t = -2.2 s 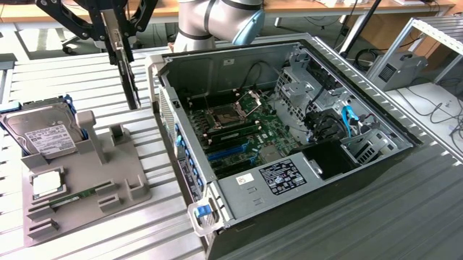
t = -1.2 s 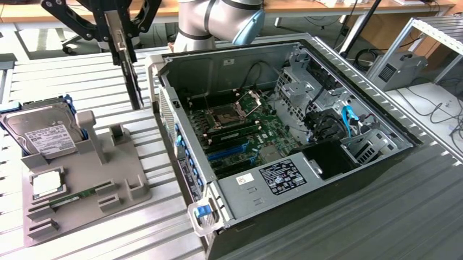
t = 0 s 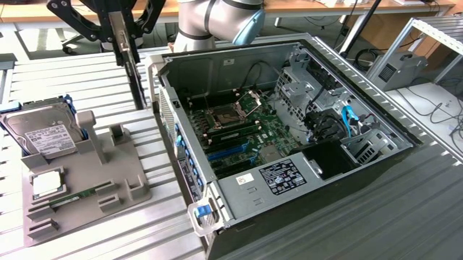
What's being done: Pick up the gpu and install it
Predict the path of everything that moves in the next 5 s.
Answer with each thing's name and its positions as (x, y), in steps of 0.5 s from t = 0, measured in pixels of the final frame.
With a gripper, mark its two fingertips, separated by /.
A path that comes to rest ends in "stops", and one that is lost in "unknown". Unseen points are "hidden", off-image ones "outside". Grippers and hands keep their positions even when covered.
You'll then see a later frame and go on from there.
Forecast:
graphics card: (132, 69) (134, 70) (135, 70) (137, 71) (138, 71) (140, 71) (142, 71) (144, 71) (146, 72) (148, 72) (150, 72)
gripper: (134, 60)/(123, 62) (136, 60)/(124, 62) (137, 60)/(126, 62) (138, 60)/(127, 62) (140, 61)/(129, 63) (142, 61)/(130, 63) (143, 61)/(132, 63) (145, 62)/(134, 64) (148, 62)/(137, 64) stops

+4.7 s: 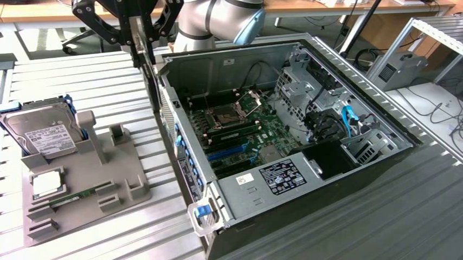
graphics card: (149, 72) (151, 72) (153, 72) (156, 72) (158, 72) (161, 72) (163, 72) (173, 73) (189, 74) (207, 77) (216, 82)
gripper: (150, 62)/(139, 64) (152, 62)/(141, 63) (155, 61)/(144, 63) (157, 61)/(146, 63) (159, 61)/(149, 63) (161, 61)/(151, 63) (164, 61)/(153, 63) (168, 61)/(158, 63) (190, 62)/(181, 64) (205, 64)/(196, 66) (215, 71)/(206, 73)

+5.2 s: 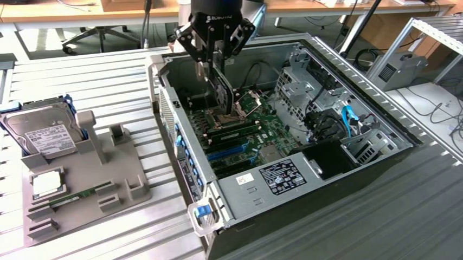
graphics card: (219, 84) (222, 87) (225, 88) (228, 89) (230, 90) (233, 90) (236, 91) (239, 92) (241, 93) stops
gripper: (219, 74)/(211, 76) (223, 76)/(215, 78) (225, 77)/(217, 79) (227, 77)/(219, 79) (230, 78)/(222, 80) (232, 79)/(225, 80) (236, 80)/(228, 81) (238, 80)/(231, 82) (240, 81)/(233, 83) stops

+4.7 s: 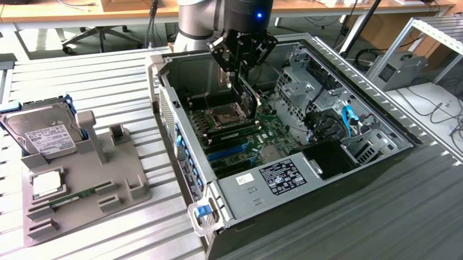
graphics card: (243, 93) (245, 94) (246, 95) (247, 96) (249, 96) (250, 97) (251, 97) (252, 98) stops
gripper: (242, 82)/(235, 83) (244, 82)/(237, 84) (245, 83)/(238, 85) (247, 84)/(240, 85) (248, 84)/(241, 86) (249, 85)/(242, 86) (250, 85)/(243, 87) (251, 86)/(245, 88) stops

